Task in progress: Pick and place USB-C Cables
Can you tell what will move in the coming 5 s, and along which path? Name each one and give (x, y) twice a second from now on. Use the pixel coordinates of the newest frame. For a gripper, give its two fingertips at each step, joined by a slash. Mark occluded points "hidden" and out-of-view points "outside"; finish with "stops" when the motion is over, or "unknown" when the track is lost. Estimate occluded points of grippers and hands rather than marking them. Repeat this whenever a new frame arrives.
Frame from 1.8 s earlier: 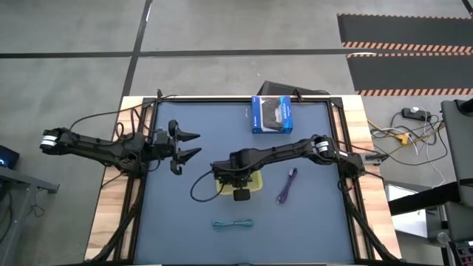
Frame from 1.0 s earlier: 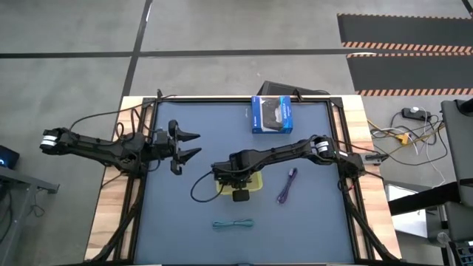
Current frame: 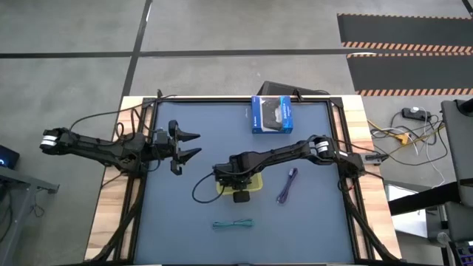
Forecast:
robot's left gripper: (200, 135)/(201, 147) (200, 136)/(201, 147) (200, 136)/(201, 147) (201, 137)/(202, 148) (206, 141)/(207, 152) (219, 152)/(220, 161) (236, 169)/(236, 180) (240, 184)/(243, 194) (240, 200)/(243, 211) (233, 215)/(236, 227) (230, 218)/(232, 226)
robot's right gripper: (232, 185)/(232, 183) (230, 185)/(230, 180) (230, 183)/(230, 179) (230, 185)/(230, 183) (235, 184)/(235, 182) (259, 176)/(258, 174) (275, 169)/(274, 167) (290, 164)/(290, 162) stops

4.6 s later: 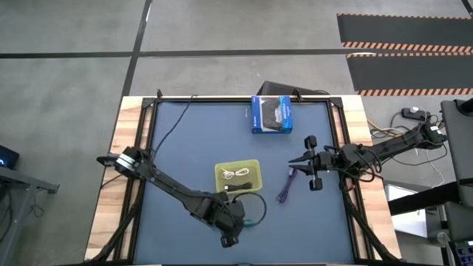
teal coiled cable: (233, 223) (233, 223) (233, 223) (233, 223) (233, 223) (233, 223) (234, 221) (239, 213) (241, 195) (239, 178) (238, 171)
robot's left gripper: (232, 217)/(235, 228) (230, 219)/(232, 227) (231, 216)/(233, 225) (230, 218)/(232, 226) (231, 222)/(231, 223) (231, 224)/(231, 224) (232, 228)/(232, 229) (243, 217)/(243, 218) (241, 193)/(241, 194) (237, 173)/(238, 174) (235, 168)/(235, 168)

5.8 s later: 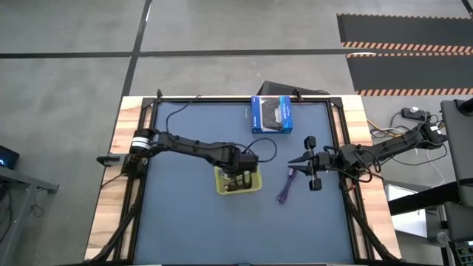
robot's left gripper: (236, 168)/(236, 169) (235, 168)/(235, 169) (235, 168)/(235, 170) (235, 168)/(235, 170) (235, 167)/(237, 174) (251, 172)/(252, 180) (258, 190)/(256, 199) (253, 194)/(251, 204) (248, 186)/(247, 196) (243, 182)/(243, 192) (243, 177)/(243, 188)
robot's right gripper: (290, 164)/(290, 162) (290, 165)/(290, 163) (290, 165)/(290, 163) (290, 165)/(290, 163) (290, 165)/(290, 163) (290, 165)/(290, 163) (284, 168)/(284, 166) (277, 181)/(277, 179) (292, 178)/(292, 177) (296, 185)/(295, 179) (288, 190)/(287, 181)

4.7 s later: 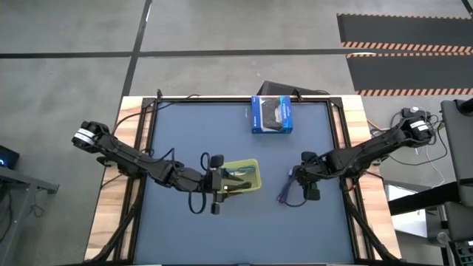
purple coiled cable: (287, 186) (287, 186) (287, 186) (285, 187) (284, 187) (280, 189) (270, 192) (264, 187) (263, 183) stops
robot's left gripper: (243, 181)/(243, 191) (243, 177)/(243, 187) (243, 177)/(243, 187) (243, 177)/(244, 187) (243, 177)/(244, 187) (244, 176)/(244, 187) (245, 175)/(245, 186) (248, 176)/(249, 187) (255, 177)/(256, 187) (263, 178)/(264, 188) (268, 180)/(269, 189)
robot's right gripper: (296, 187)/(295, 178) (285, 192)/(283, 182) (285, 193)/(283, 184) (284, 191)/(282, 186) (282, 189)/(282, 188) (284, 191)/(284, 191) (273, 195)/(273, 195) (263, 189)/(263, 189) (262, 184)/(262, 184) stops

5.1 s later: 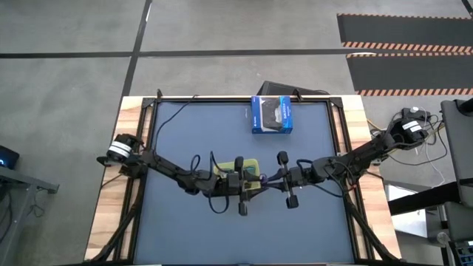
purple coiled cable: (263, 182) (263, 182) (257, 178) (250, 174) (246, 174) (245, 176) (243, 178) (239, 175) stops
robot's left gripper: (268, 180)/(268, 187) (268, 182)/(268, 184) (267, 183)/(268, 185) (256, 176)/(256, 177) (240, 175)/(241, 176) (241, 178)/(241, 178) (245, 175)/(245, 175) (243, 173)/(243, 174) (240, 175)/(240, 175) stops
robot's right gripper: (262, 183)/(262, 183) (262, 184)/(262, 182) (264, 186)/(263, 177) (275, 174)/(275, 165) (282, 170)/(281, 163) stops

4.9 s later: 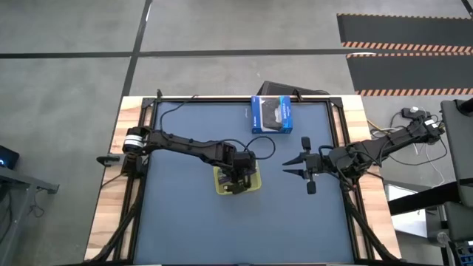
yellow-green plastic tray: (237, 177) (237, 177) (237, 177) (237, 177) (237, 177) (237, 177) (237, 177) (237, 177) (237, 175) (238, 165) (237, 158)
teal coiled cable: (236, 171) (236, 171) (236, 171) (236, 171) hidden hidden (236, 171) (236, 171) (237, 169) (237, 160) (236, 153)
purple coiled cable: (237, 177) (237, 177) (237, 178) (237, 178) (237, 178) (237, 178) (237, 178) (237, 178) (237, 176) (238, 166) (237, 159)
black coiled cable: (237, 187) (237, 187) (237, 187) (237, 187) (237, 187) (237, 187) hidden hidden (237, 185) (237, 174) (237, 167)
robot's left gripper: (240, 176)/(240, 177) (240, 176)/(240, 177) (240, 175)/(241, 177) (240, 174)/(241, 178) (242, 181)/(242, 184) (244, 179)/(245, 183) (246, 195)/(246, 200) (244, 199)/(244, 200) (240, 194)/(240, 194) (242, 178)/(242, 178) (241, 171)/(241, 171)

